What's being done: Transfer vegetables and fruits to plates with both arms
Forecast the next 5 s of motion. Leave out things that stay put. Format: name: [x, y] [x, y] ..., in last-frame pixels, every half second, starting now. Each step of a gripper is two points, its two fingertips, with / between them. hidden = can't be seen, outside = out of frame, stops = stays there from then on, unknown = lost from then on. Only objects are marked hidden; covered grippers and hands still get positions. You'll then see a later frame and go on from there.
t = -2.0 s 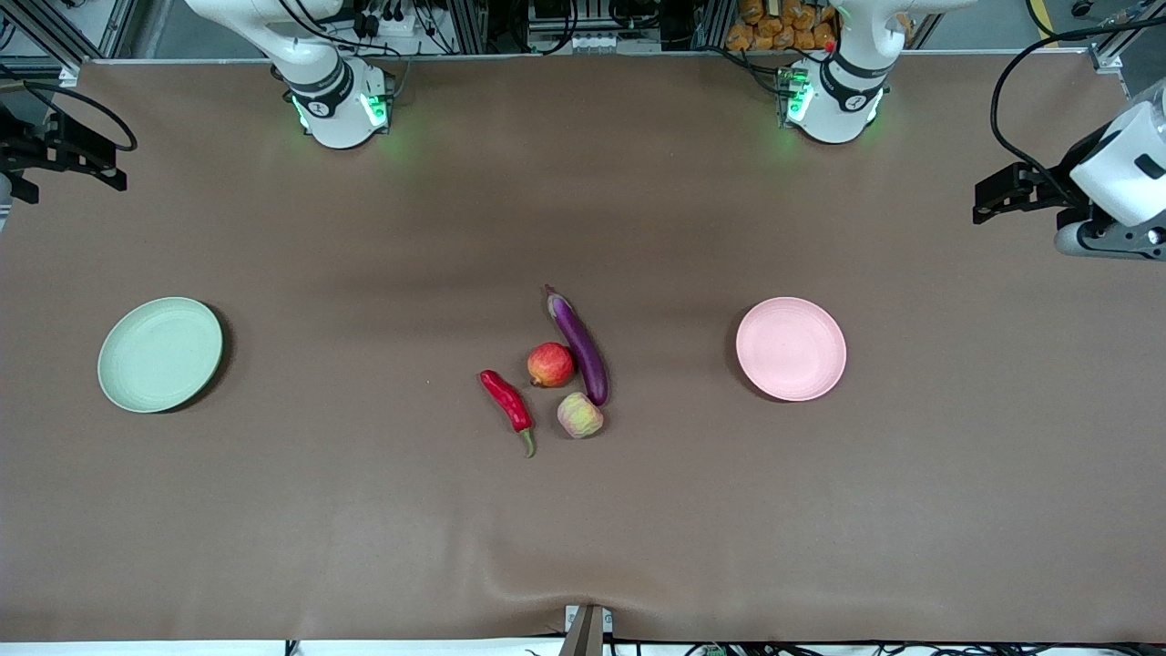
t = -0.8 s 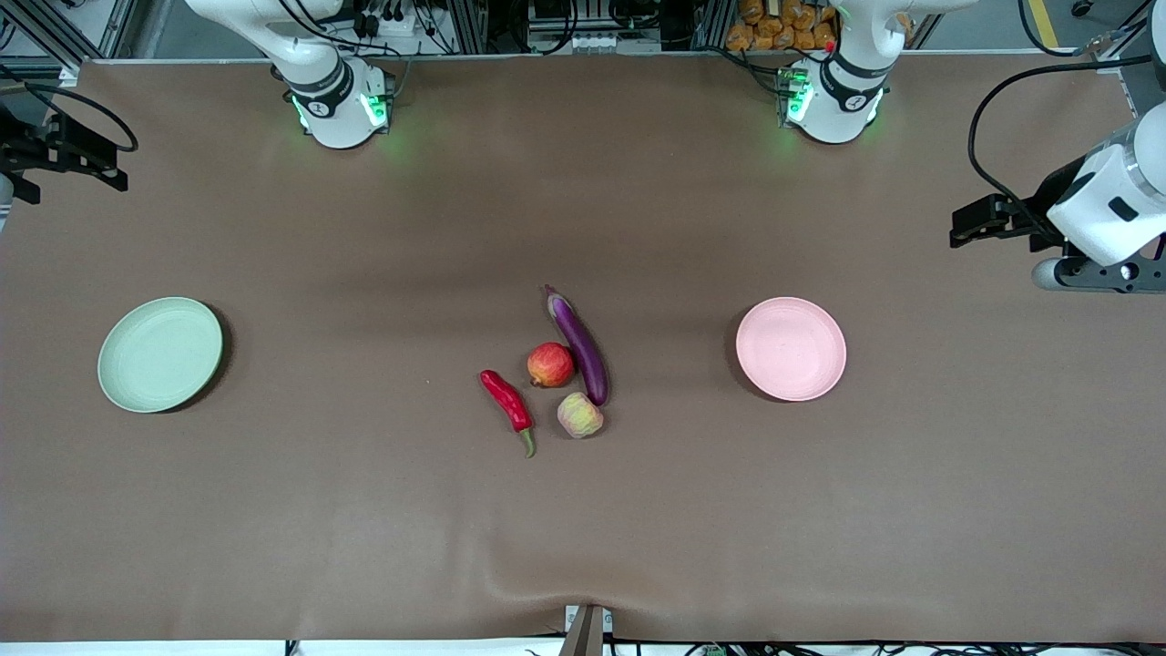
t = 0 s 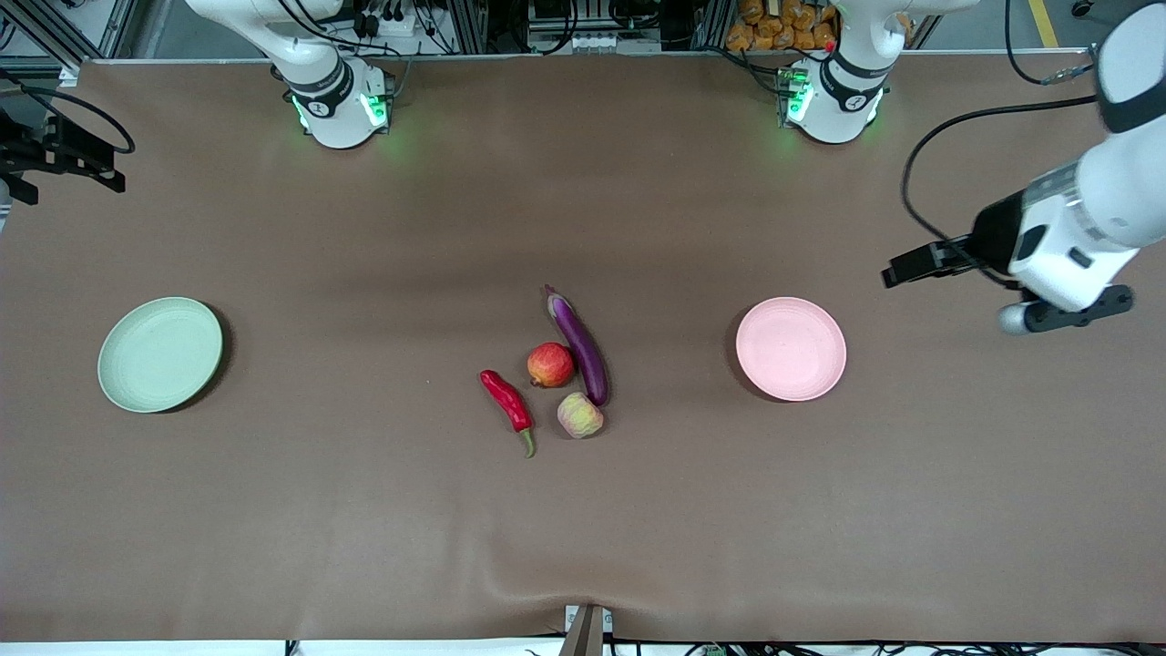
purple eggplant: [579, 344] [579, 344] [579, 344] [579, 344] [580, 344] [580, 344] [581, 344] [588, 353] [601, 362] [623, 346] [645, 326]
robot's left gripper: [889, 281]/[948, 268] [807, 299]/[864, 277] [701, 333]/[749, 301] [591, 328]/[629, 294] [580, 347]/[607, 309] [576, 358]/[600, 320] [577, 360]/[600, 323] [583, 367]/[604, 328] [593, 387]/[614, 347] [596, 383]/[614, 351] [611, 359]/[621, 341]
robot's right gripper: [40, 197]/[121, 185] [40, 196]/[119, 185] [38, 196]/[118, 184] [38, 195]/[117, 184] [36, 196]/[115, 185] [44, 203]/[121, 192] [65, 221]/[138, 210] [127, 270]/[191, 258] [204, 295]/[263, 299] [287, 285]/[336, 310] [318, 286]/[359, 323]

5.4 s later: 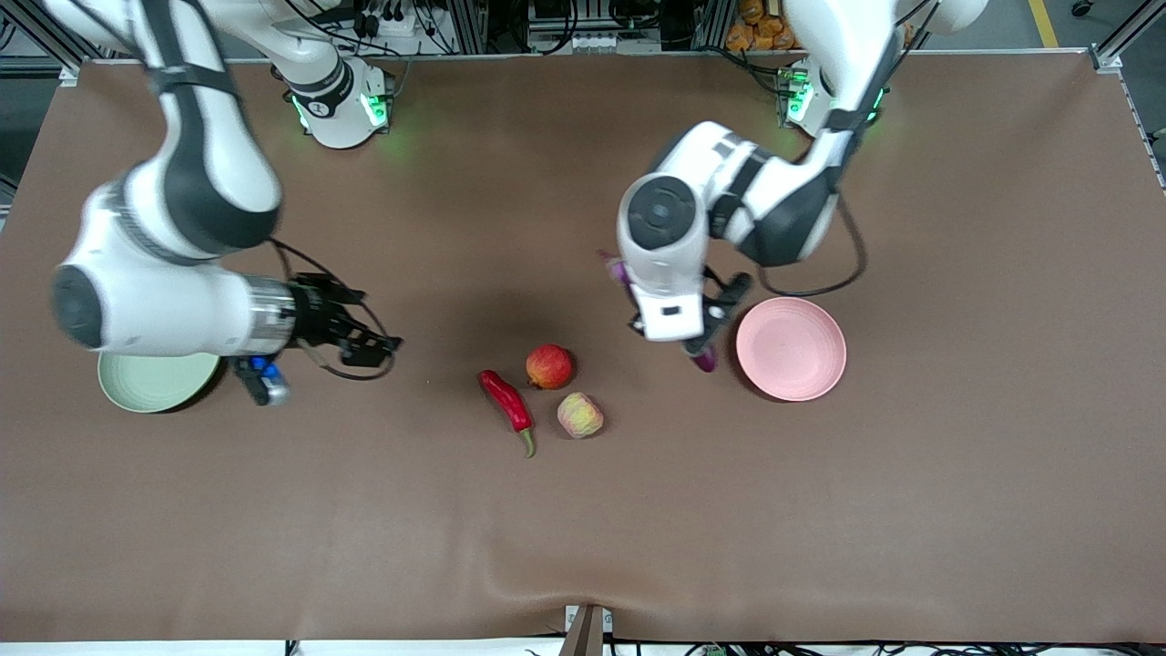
purple eggplant: [661, 312] [780, 321] [805, 349] [808, 350] [811, 350] [816, 351] stops
red pomegranate: [550, 364] [550, 364] [550, 364] [516, 357] [481, 349] [300, 321] [161, 309] [165, 324] stops
robot's left gripper: [657, 320]/[670, 303] [768, 343]/[787, 332] [798, 355]/[818, 349] [812, 358]/[832, 355] [803, 358]/[823, 355] [782, 359]/[830, 351] [726, 365]/[777, 346] [616, 375]/[660, 348] [528, 396]/[568, 371] [508, 407]/[547, 388] [505, 411]/[544, 397]
robot's right gripper: [361, 298]/[396, 341] [467, 332]/[493, 376] [531, 343]/[559, 379] [541, 353]/[563, 381] [470, 336]/[498, 363] [265, 303]/[305, 318] [119, 307]/[156, 306] [123, 318]/[165, 312] [130, 315]/[172, 309] [160, 305]/[204, 308] [185, 297]/[229, 306]

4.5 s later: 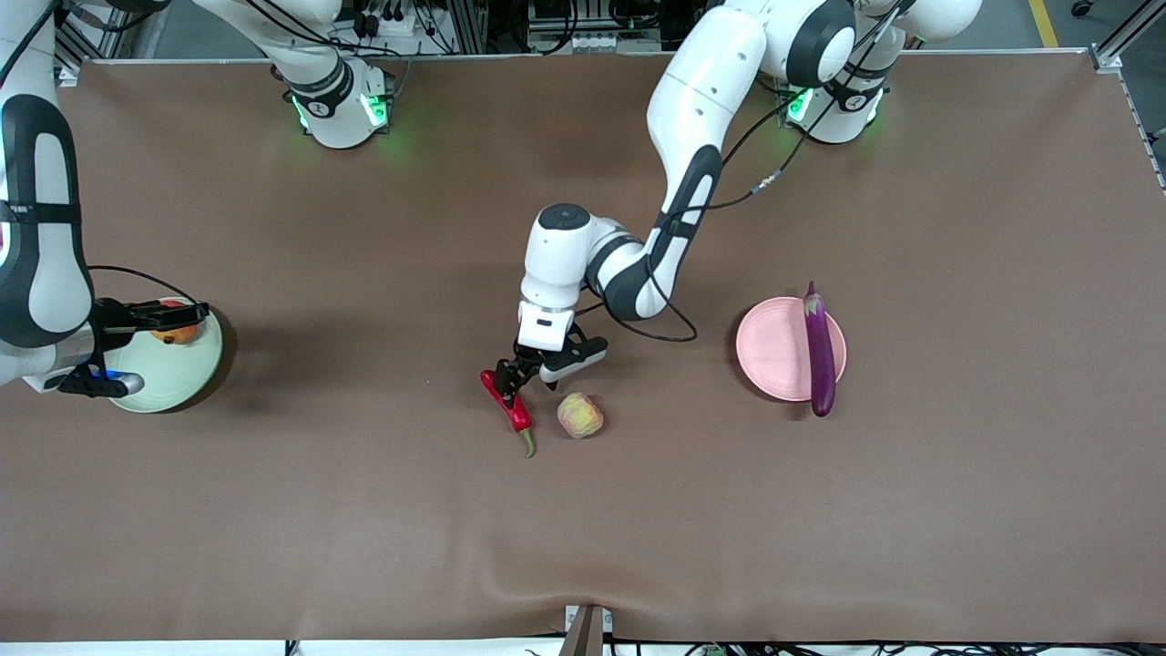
red chili pepper: [510, 406] [510, 406] [510, 406] [519, 405] [510, 407] [517, 416] [568, 423] [645, 420] [702, 399] [753, 371] [788, 353]
yellow-green peach: [579, 415] [579, 415] [579, 415] [579, 415] [579, 415] [579, 415] [579, 415] [579, 415] [582, 415] [584, 415] [546, 406]
robot's left gripper: [508, 407]/[547, 388] [505, 411]/[544, 397] [497, 408]/[537, 397] [503, 412]/[529, 406] [500, 413]/[518, 409] [503, 432]/[519, 425] [548, 443]/[563, 432] [635, 444]/[651, 431] [724, 393]/[742, 384] [796, 369]/[815, 364] [777, 360]/[796, 357]
robot's right gripper: [160, 305]/[204, 308] [185, 297]/[228, 306] [215, 295]/[256, 313] [241, 294]/[281, 315] [277, 293]/[313, 323] [364, 312]/[396, 354] [459, 337]/[484, 385] [484, 353]/[505, 401] [533, 383]/[546, 429] [566, 390]/[575, 432] [575, 396]/[586, 428]

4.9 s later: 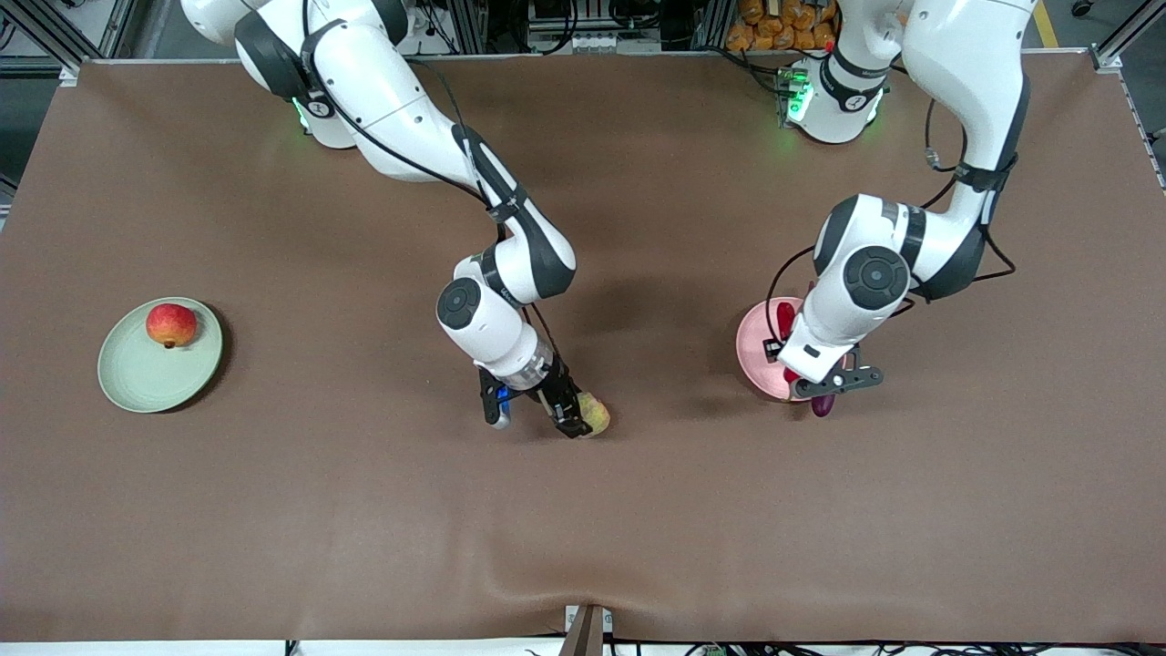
yellow-green peach: [587, 415] [441, 380] [295, 344] [195, 336] [166, 370] [162, 373] [163, 367] stops
robot's left gripper: [783, 360]/[802, 356] [777, 365]/[796, 362] [776, 367]/[800, 363] [795, 361]/[853, 349] [846, 333]/[913, 327] [904, 272]/[978, 276] [938, 220]/[1016, 226] [952, 218]/[1032, 224] [951, 211]/[1032, 216] stops
robot's right gripper: [578, 398]/[588, 431] [512, 376]/[530, 411] [288, 326]/[322, 347] [139, 328]/[180, 332] [123, 340]/[173, 341] [137, 339]/[188, 337] [151, 362]/[205, 352] [95, 345]/[161, 327] [54, 238]/[131, 234] [71, 213]/[143, 210] [74, 199]/[146, 196]

